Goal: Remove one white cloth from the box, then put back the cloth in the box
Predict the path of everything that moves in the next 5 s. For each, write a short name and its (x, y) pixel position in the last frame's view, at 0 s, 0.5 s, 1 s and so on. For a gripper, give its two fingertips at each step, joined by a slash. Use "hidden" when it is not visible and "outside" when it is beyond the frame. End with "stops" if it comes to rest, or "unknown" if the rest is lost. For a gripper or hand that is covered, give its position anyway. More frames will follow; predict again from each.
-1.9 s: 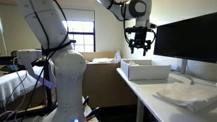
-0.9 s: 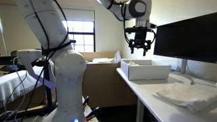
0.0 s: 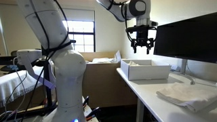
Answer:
gripper: (147, 54)/(136, 53) (153, 52)/(141, 51) (146, 53)/(137, 52) (143, 55)/(137, 53) (143, 57)/(137, 55) (142, 63)/(136, 61) (143, 63)/(137, 61) (146, 66)/(140, 64) (147, 68)/(141, 66) (144, 71)/(140, 68) (144, 68)/(139, 65)

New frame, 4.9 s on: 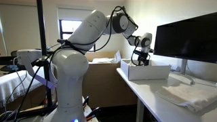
crumpled white cloth: (140, 68) (139, 68) (138, 67) (137, 67) (137, 65) (137, 61) (141, 58) (154, 54) (163, 55) (169, 58) (173, 66)
white cardboard box: (145, 69) (144, 69) (142, 69) stops
gripper: (144, 68)/(139, 65) (142, 68)/(137, 65) (137, 67)/(136, 66) (137, 64)/(136, 64) (137, 59)/(136, 59) (137, 53)/(136, 53) (142, 49)/(141, 48) (154, 44)/(153, 44) (165, 43)/(163, 42) (169, 49)/(168, 49) (174, 56)/(172, 55)

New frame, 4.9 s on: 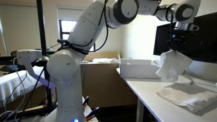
crumpled white cloth: (173, 66) (171, 69) (170, 67) (169, 70) (169, 78) (173, 81) (176, 84) (179, 86) (179, 87) (180, 88) (180, 88)
gripper: (174, 55)/(172, 54) (172, 59)/(171, 58) (166, 53)/(164, 53) (170, 60)/(169, 60) (170, 73)/(168, 72) (183, 77)/(181, 76) (183, 76)/(181, 75) (177, 77)/(170, 73) (179, 58)/(165, 55) (154, 49)/(144, 48) (145, 50)/(136, 50)

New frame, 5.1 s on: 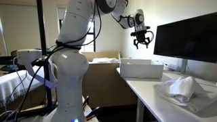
gripper: (147, 48)/(138, 49) (153, 44)/(144, 47) (156, 45)/(147, 48) (166, 47)/(155, 51) (180, 50)/(167, 54) (196, 56)/(180, 59) (206, 61)/(189, 64) (210, 68)/(192, 70) (208, 69)/(191, 71) (194, 78)/(180, 76) (189, 87)/(176, 83)

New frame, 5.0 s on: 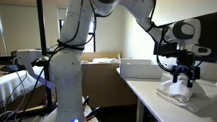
crumpled white cloth: (180, 88) (179, 88) (177, 83) (169, 75) (158, 59) (148, 42) (142, 35) (138, 36) (139, 34) (139, 36) (137, 57)
gripper: (189, 87)/(176, 83) (185, 88)/(173, 83) (179, 82)/(174, 80) (170, 68)/(168, 67) (157, 53)/(155, 52) (148, 34)/(146, 34) (141, 28)/(140, 29) (137, 30)/(136, 30) (138, 27)/(136, 27) (139, 24)/(137, 24) (142, 19)/(136, 21)

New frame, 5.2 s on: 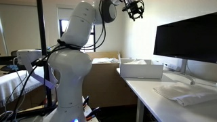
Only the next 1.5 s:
gripper: (142, 18)/(135, 21) (150, 17)/(142, 22) (158, 16)/(151, 23) (165, 20)/(156, 28)

